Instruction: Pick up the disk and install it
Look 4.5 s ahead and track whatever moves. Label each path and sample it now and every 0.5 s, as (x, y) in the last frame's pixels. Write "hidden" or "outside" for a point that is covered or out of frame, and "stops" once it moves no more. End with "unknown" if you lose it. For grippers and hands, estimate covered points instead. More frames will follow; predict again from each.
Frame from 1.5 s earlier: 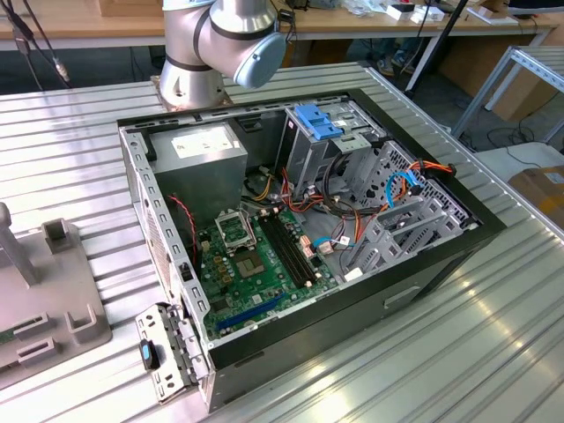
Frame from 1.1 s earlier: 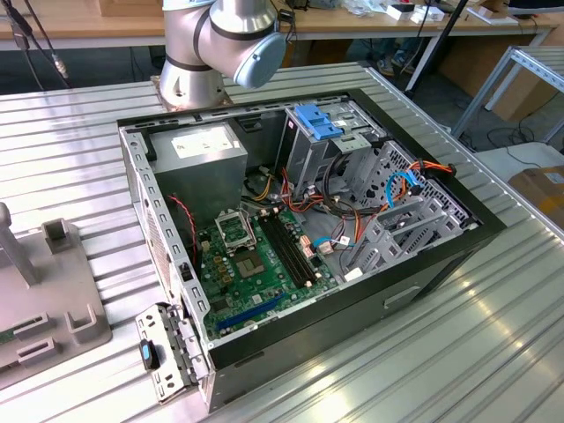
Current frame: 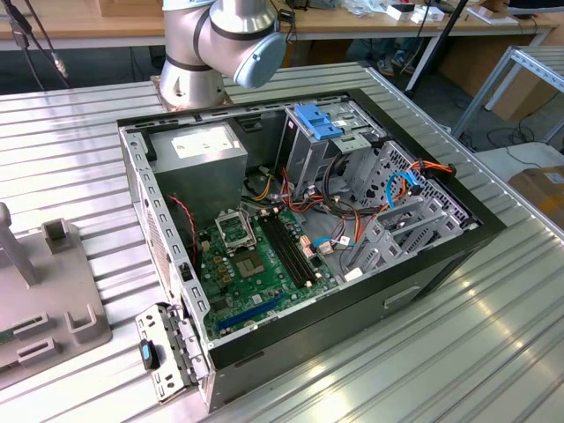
hard disk in blue caddy: hidden hidden hidden hidden (6, 79) (13, 58) (14, 58) (21, 56) (31, 53) (42, 49)

